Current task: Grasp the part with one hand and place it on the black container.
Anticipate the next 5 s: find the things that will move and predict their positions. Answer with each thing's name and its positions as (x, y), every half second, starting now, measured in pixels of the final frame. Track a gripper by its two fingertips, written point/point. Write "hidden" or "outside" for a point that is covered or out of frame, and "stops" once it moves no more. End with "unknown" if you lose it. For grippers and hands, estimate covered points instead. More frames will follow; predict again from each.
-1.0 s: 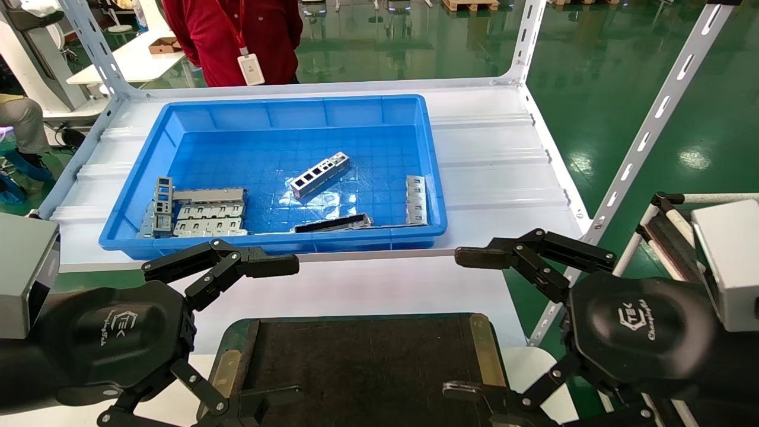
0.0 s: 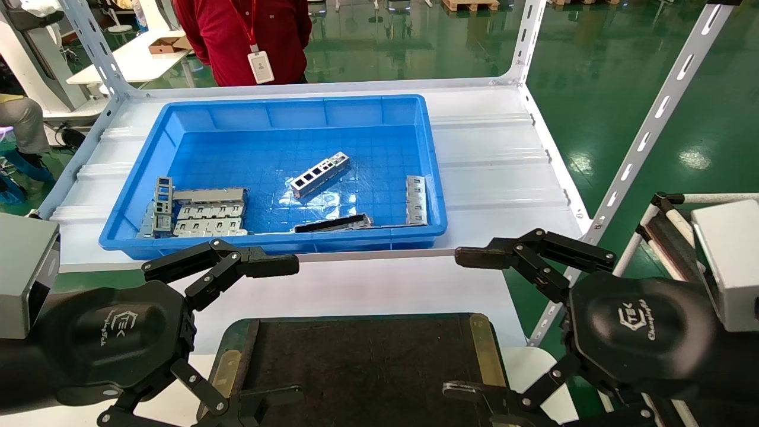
silver perforated metal bracket: (320, 174) (320, 174) (320, 174) (320, 174) (320, 174) (320, 174) (320, 174) (320, 175) (319, 177) (327, 149) (351, 136)
robot's left gripper: (290, 375)/(288, 274) (303, 349)/(294, 259) (327, 260)/(304, 201) (331, 177)/(300, 141) (330, 162)/(297, 136) (330, 178)/(297, 155) (328, 182)/(297, 161) (323, 183)/(299, 167) (317, 180)/(306, 173) (317, 154)/(310, 150) (344, 136)/(337, 131)
robot's right gripper: (494, 378)/(495, 274) (494, 378)/(495, 274) (494, 378)/(495, 274) (494, 378)/(495, 274) (494, 378)/(495, 274) (494, 378)/(495, 274) (493, 375)/(494, 276) (483, 361)/(486, 284) (474, 335)/(476, 304) (473, 322)/(474, 315) (473, 321)/(473, 316)

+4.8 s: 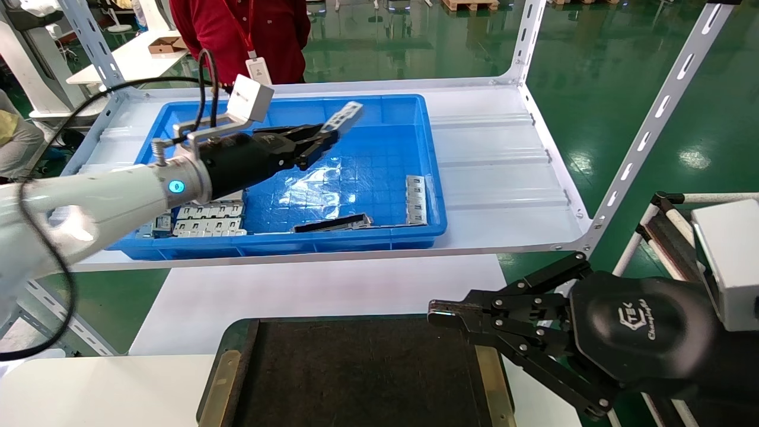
silver perforated metal bracket: (332, 132) (372, 140) (405, 289) (407, 385) (380, 371) (370, 349) stops
robot's left gripper: (329, 138)/(322, 134) (357, 149)/(351, 142) (387, 261)/(384, 250) (393, 392)/(389, 381) (374, 374)/(367, 370) (368, 349)/(361, 349) (363, 347)/(356, 348) (362, 349)/(355, 350) (363, 352)/(355, 353) (365, 350)/(354, 352) (373, 347)/(349, 352)
robot's right gripper: (473, 321)/(473, 316) (473, 321)/(473, 316) (473, 321)/(473, 316) (473, 321)/(473, 316) (473, 321)/(473, 316) (473, 321)/(473, 316) (473, 321)/(473, 316) (473, 321)/(473, 316) (473, 321)/(473, 316) (474, 328)/(475, 309) (479, 351)/(481, 291)

